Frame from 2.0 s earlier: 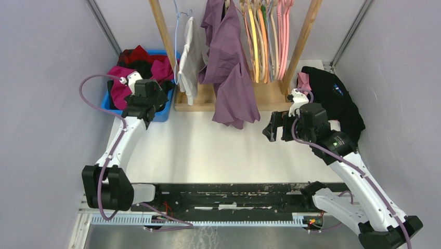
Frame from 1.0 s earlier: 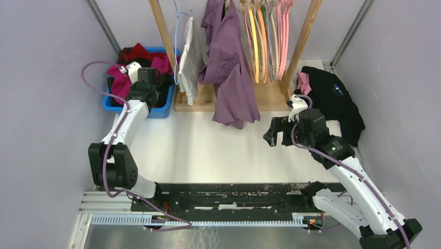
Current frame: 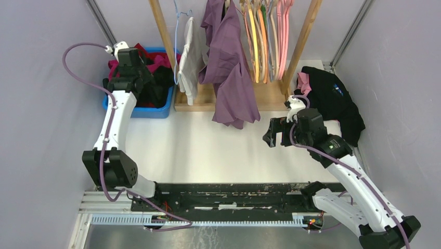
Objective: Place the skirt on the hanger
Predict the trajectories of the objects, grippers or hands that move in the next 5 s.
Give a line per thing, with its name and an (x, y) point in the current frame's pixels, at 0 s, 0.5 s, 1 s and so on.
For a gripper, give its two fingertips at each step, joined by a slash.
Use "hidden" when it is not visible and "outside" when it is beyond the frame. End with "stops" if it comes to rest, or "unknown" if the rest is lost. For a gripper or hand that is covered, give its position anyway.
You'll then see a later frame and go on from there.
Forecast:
black skirt: (146, 85) (144, 85) (143, 85) (143, 87) (142, 86) (139, 84) (139, 81) (157, 85) (175, 103) (192, 136) (205, 146)
robot's left gripper: (139, 78)/(146, 74) (125, 83)/(140, 69) (130, 80)/(144, 66) (135, 102)/(149, 89) (140, 109)/(147, 104) (146, 99)/(146, 99) (141, 55)/(141, 55) (142, 31)/(142, 31) (168, 76)/(168, 76) (187, 120)/(187, 120) (211, 150)/(211, 150)
robot's right gripper: (264, 137)/(282, 134) (259, 137)/(277, 134) (255, 139)/(271, 135) (252, 140)/(268, 137) (252, 140)/(267, 137) (252, 141)/(268, 137) (252, 141)/(267, 138) (254, 142)/(269, 138) (256, 139)/(273, 136) (260, 127)/(278, 127) (253, 112)/(270, 113)

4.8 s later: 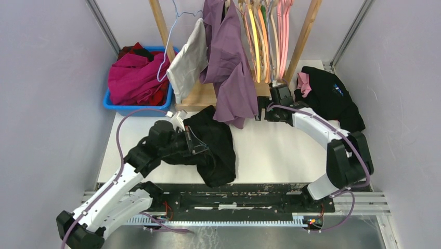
black skirt: (205, 146) (203, 148) (203, 148) (204, 148) (211, 143) (234, 135) (253, 143) (249, 146) stops
pink plastic hanger: (286, 38) (286, 38) (281, 25) (278, 15) stops
wooden clothes rack: (234, 61) (234, 61) (231, 53) (230, 47) stops
light grey garment on blue hanger: (187, 61) (189, 61) (188, 51) (187, 42) stops
robot's left gripper: (207, 146)/(207, 146) (212, 155)/(212, 155) (212, 154)/(212, 154) (212, 154)/(212, 154) (220, 143)/(220, 143) (256, 92)/(256, 92) (218, 149)/(220, 149) (204, 139)/(221, 139) (180, 92)/(199, 87) (186, 105)/(204, 102) (190, 113)/(207, 111)
robot's right gripper: (257, 117)/(274, 118) (248, 110)/(263, 113) (235, 97)/(249, 101) (221, 88)/(234, 93) (253, 103)/(269, 109) (281, 99)/(298, 106) (279, 108)/(295, 114) (271, 122)/(287, 127) (275, 116)/(289, 120) (295, 52)/(302, 52) (288, 34)/(297, 36)

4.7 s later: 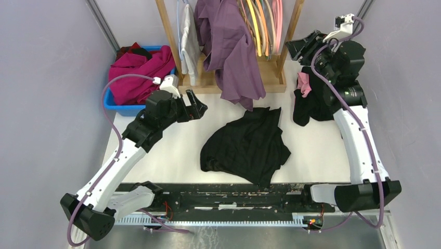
pink plastic hanger: (280, 15) (279, 15) (278, 15) (279, 14) (284, 12) (288, 10) (293, 8) (286, 66) (275, 130) (259, 142) (249, 144)
robot's left gripper: (189, 109)/(206, 107) (191, 116)/(207, 114) (191, 117)/(206, 115) (190, 117)/(206, 116) (191, 118)/(206, 116) (190, 118)/(206, 117) (190, 118)/(206, 117) (191, 123)/(206, 122) (209, 147)/(223, 151) (220, 138)/(230, 147) (213, 137)/(222, 149)
robot's right gripper: (288, 42)/(296, 43) (284, 27)/(292, 29) (276, 30)/(280, 30) (280, 30)/(280, 30) (289, 29)/(289, 29) (295, 26)/(295, 26) (303, 29)/(303, 29) (319, 86)/(319, 86) (297, 145)/(297, 145) (289, 157)/(289, 157) (285, 151)/(285, 151)

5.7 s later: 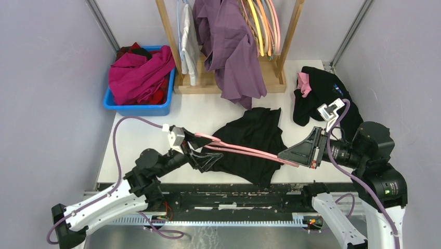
pink plastic hanger: (248, 151) (248, 159) (244, 169) (230, 195) (219, 188) (219, 188) (219, 188) (217, 188) (226, 185) (250, 168) (267, 161)
robot's left gripper: (215, 139)/(223, 153) (224, 146)/(229, 157) (230, 156)/(230, 159) (241, 159)/(241, 162) (238, 151)/(240, 155) (212, 149)/(219, 151) (207, 151)/(213, 153) (207, 151)/(213, 153) (204, 147)/(212, 149) (200, 149)/(213, 152) (206, 156)/(219, 160)
robot's right gripper: (279, 153)/(279, 153) (277, 151)/(277, 151) (275, 142)/(280, 140) (271, 146)/(276, 139) (256, 175)/(260, 171) (235, 175)/(241, 169) (228, 181)/(233, 172) (224, 178)/(227, 175) (233, 176)/(234, 174) (258, 159)/(259, 159) (274, 150)/(274, 150)

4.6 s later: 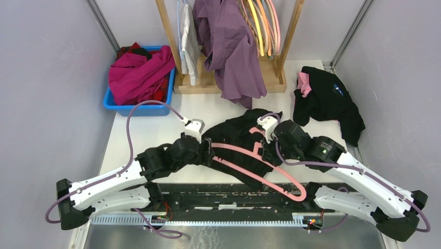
pink plastic hanger: (256, 164) (271, 160) (279, 159) (280, 160) (280, 160) (280, 160) (282, 162) (285, 166) (275, 173) (262, 176) (263, 177)
robot's left gripper: (200, 150)/(214, 153) (206, 158)/(220, 163) (213, 158)/(221, 161) (218, 157)/(218, 157) (208, 150)/(222, 155) (210, 153)/(224, 158) (219, 154)/(221, 155) (219, 148)/(220, 148) (226, 133)/(227, 133) stops
robot's right gripper: (263, 157)/(264, 157) (277, 149)/(277, 149) (283, 151)/(283, 151) (284, 152)/(284, 152) (284, 152)/(284, 152) (284, 153)/(284, 153) (285, 154)/(285, 154) (289, 157)/(289, 157) (278, 170)/(278, 170) (265, 166)/(265, 166) (274, 156)/(274, 156)

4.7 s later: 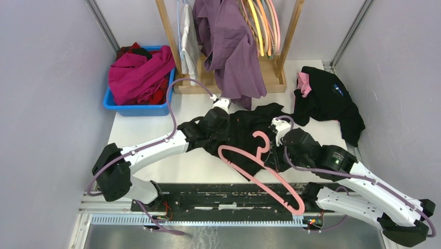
black skirt: (245, 138) (247, 139) (247, 140) (240, 141) (232, 143) (228, 144) (228, 144) (233, 140) (241, 135) (247, 131) (247, 131)
pink plastic hanger: (262, 173) (264, 179) (263, 182) (260, 182) (255, 183) (251, 180) (251, 173) (266, 171) (273, 169) (278, 169) (278, 169)
robot's left gripper: (228, 131)/(228, 131) (229, 133)/(230, 133) (230, 137)/(231, 137) (219, 145)/(220, 145) (206, 152)/(207, 152) (206, 155)/(207, 155) (212, 145)/(213, 145) (221, 134)/(224, 134) (208, 151)/(215, 153) (208, 138)/(216, 141) (215, 141)/(226, 147)
robot's right gripper: (265, 163)/(265, 163) (279, 152)/(279, 152) (269, 155)/(275, 152) (260, 170)/(274, 166) (253, 174)/(265, 170) (242, 179)/(244, 179) (248, 162)/(248, 162) (263, 158)/(263, 158) (274, 156)/(274, 156) stops

